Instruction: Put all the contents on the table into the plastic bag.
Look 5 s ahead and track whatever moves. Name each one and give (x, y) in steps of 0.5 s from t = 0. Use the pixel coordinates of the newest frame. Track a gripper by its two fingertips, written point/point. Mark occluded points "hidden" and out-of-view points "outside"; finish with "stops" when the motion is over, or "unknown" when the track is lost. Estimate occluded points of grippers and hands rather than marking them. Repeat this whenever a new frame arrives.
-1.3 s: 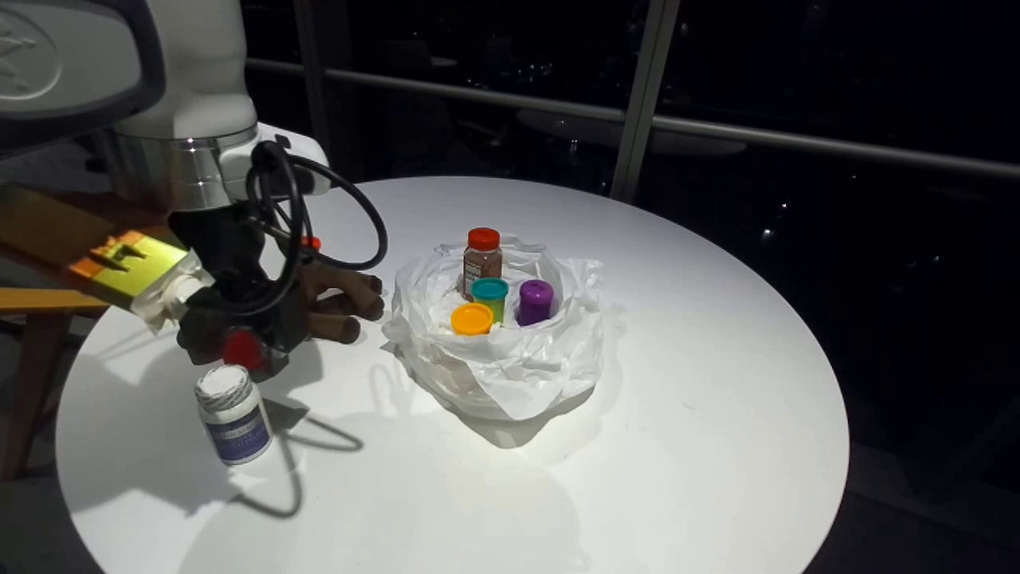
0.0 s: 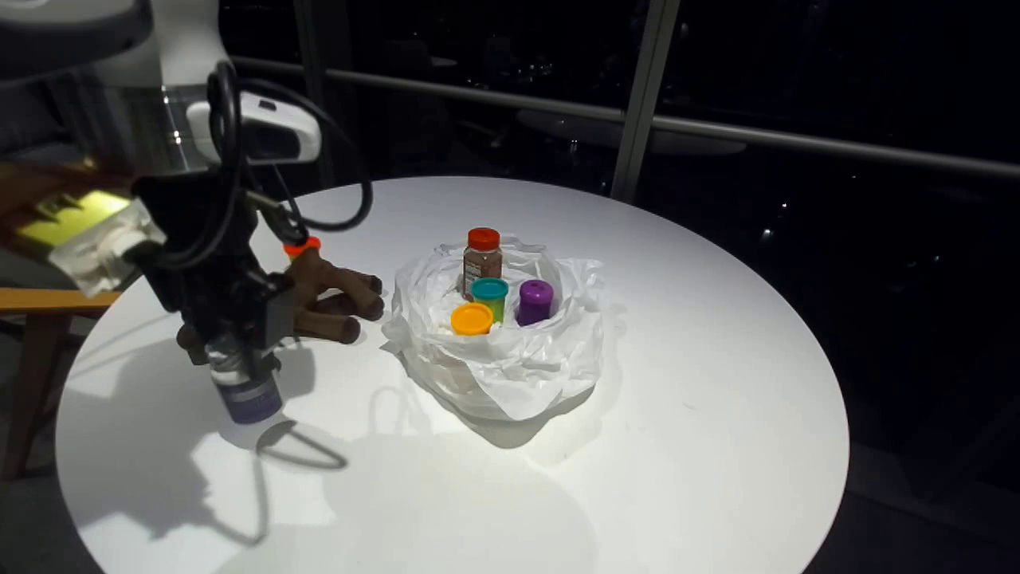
white pill bottle with purple label: (244, 379) (305, 338) (366, 297) (423, 259) (435, 270) (447, 282) (454, 289) stops
gripper: (261, 375)/(221, 358) (363, 163)/(326, 152) (421, 209)/(390, 197) (439, 256)/(410, 243) (451, 287)/(423, 275) (465, 285)/(437, 273) (478, 288)/(436, 273) (473, 259)/(420, 240) (341, 288)/(278, 269) (273, 347)/(201, 332) (269, 370)/(209, 361)

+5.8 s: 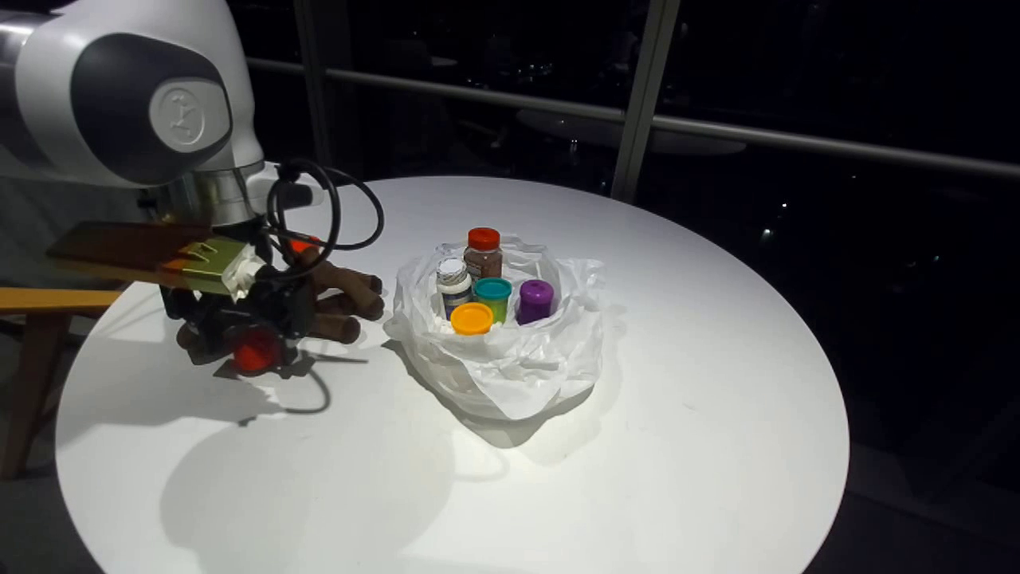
red toy strawberry: (257, 351) (257, 348) (301, 301) (378, 245) (472, 253) (504, 292) (520, 317) (526, 327) stops
gripper: (286, 359)/(218, 350) (284, 354)/(234, 347) (296, 339)/(259, 334) (405, 241)/(371, 235) (496, 271)/(465, 261) (523, 299)/(495, 287) (544, 306)/(505, 288) (493, 246)/(438, 227) (311, 174)/(251, 163) (295, 198)/(233, 195) (303, 242)/(244, 239)

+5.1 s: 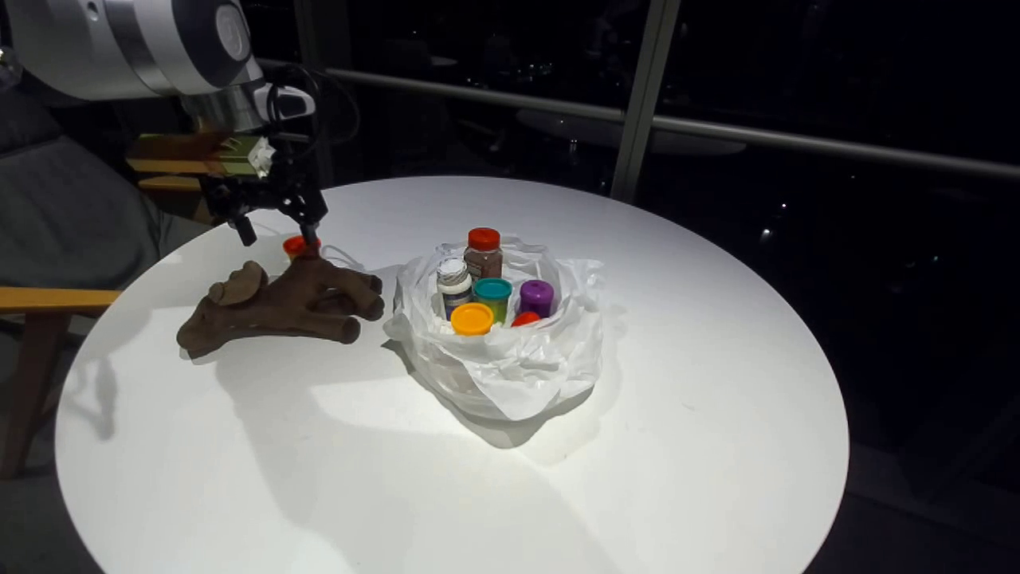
yellow tub with red-orange lid: (304, 258) (307, 258) (322, 257) (344, 216) (416, 203) (470, 247) (496, 290) (514, 308) (523, 322) (515, 338) (515, 338)
gripper: (311, 244)/(253, 242) (338, 245)/(284, 245) (341, 252)/(311, 252) (364, 205)/(336, 206) (441, 193)/(409, 197) (503, 239)/(464, 240) (526, 288)/(487, 282) (541, 314)/(505, 306) (544, 323)/(509, 317) (542, 299)/(481, 292) (458, 238)/(395, 231)

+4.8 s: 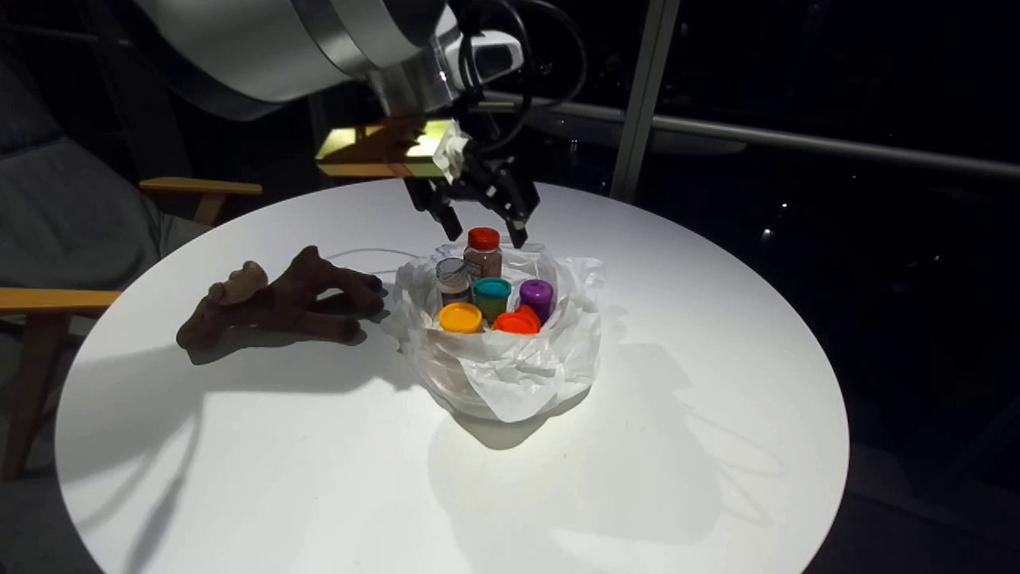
brown plush moose: (282, 305) (282, 305) (282, 305) (282, 305) (282, 305) (286, 305) (308, 270) (353, 208) (415, 200) (453, 231) (467, 261)
gripper: (521, 244)/(460, 238) (318, 247)/(249, 232) (237, 248)/(167, 224) (285, 264)/(222, 245) (333, 287)/(276, 272) (328, 290)/(296, 280) (335, 257)/(325, 253) (392, 168)/(380, 169) (434, 173)/(424, 178) (460, 191)/(452, 200) (471, 224)/(462, 231)

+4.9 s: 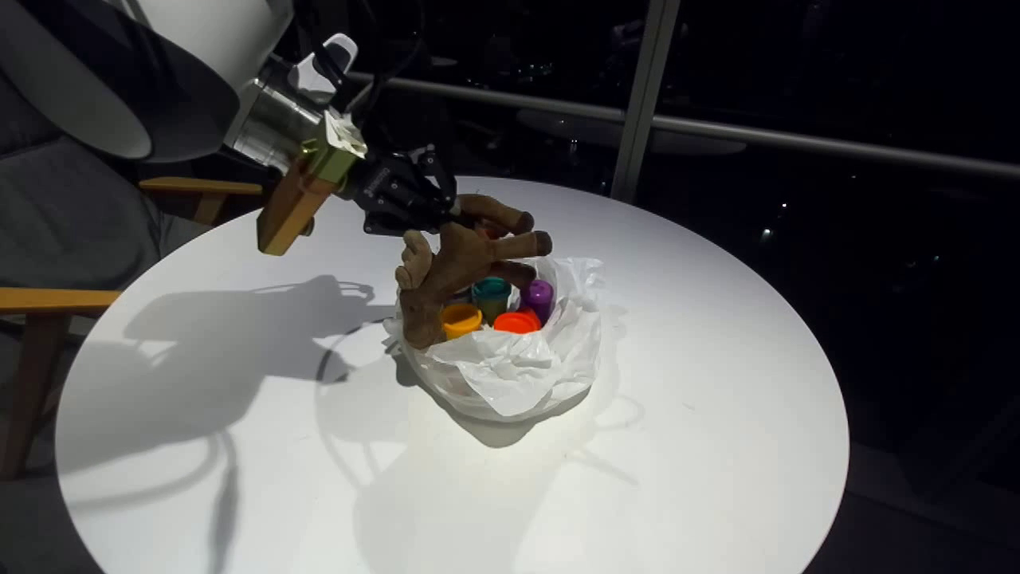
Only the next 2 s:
brown plush moose: (465, 263) (479, 248) (481, 259) (482, 271) (483, 282)
gripper: (469, 224)/(461, 232) (486, 212)/(477, 218) (492, 228)/(483, 234) (490, 241)/(464, 254) (499, 185)/(435, 199)

